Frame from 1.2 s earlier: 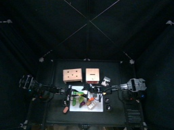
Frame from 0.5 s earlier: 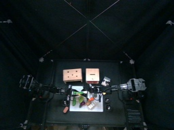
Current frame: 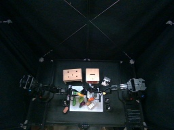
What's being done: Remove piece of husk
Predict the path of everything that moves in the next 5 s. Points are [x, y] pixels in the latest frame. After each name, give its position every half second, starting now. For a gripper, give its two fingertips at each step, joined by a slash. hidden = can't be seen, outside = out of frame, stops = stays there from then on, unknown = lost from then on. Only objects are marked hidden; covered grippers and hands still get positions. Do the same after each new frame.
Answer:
green corn husk piece: [80, 92] [80, 91] [80, 91] [80, 93] [80, 94] [81, 94] [81, 94] [81, 94] [80, 96] [80, 100] [80, 103]
robot's right gripper: [81, 93]/[81, 91] [81, 92]/[81, 91] [82, 91]/[82, 89] [82, 92]/[83, 87] [82, 95]/[83, 90] [84, 98]/[83, 92] [83, 98]/[82, 92] [81, 96]/[80, 91] [80, 92]/[80, 90] [81, 92]/[81, 90] [80, 92]/[79, 90]

